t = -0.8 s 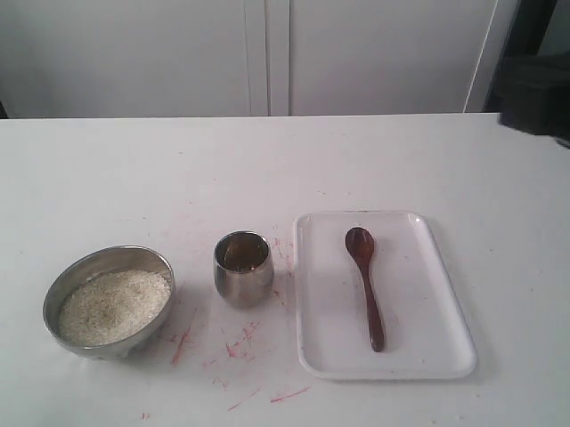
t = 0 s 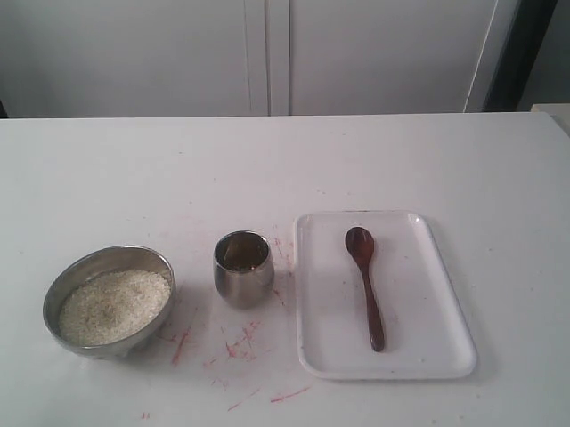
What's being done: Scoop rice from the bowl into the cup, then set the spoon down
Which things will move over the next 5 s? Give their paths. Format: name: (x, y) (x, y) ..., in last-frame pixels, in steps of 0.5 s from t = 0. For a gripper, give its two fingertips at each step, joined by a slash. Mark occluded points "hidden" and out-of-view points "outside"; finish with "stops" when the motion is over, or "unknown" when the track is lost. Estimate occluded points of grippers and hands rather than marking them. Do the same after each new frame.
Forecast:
robot's right gripper: outside outside (565, 295)/(565, 295) (554, 311)/(554, 311) (554, 312)/(554, 312) (553, 313)/(553, 313) (538, 334)/(538, 334) (538, 355)/(538, 355) outside outside outside

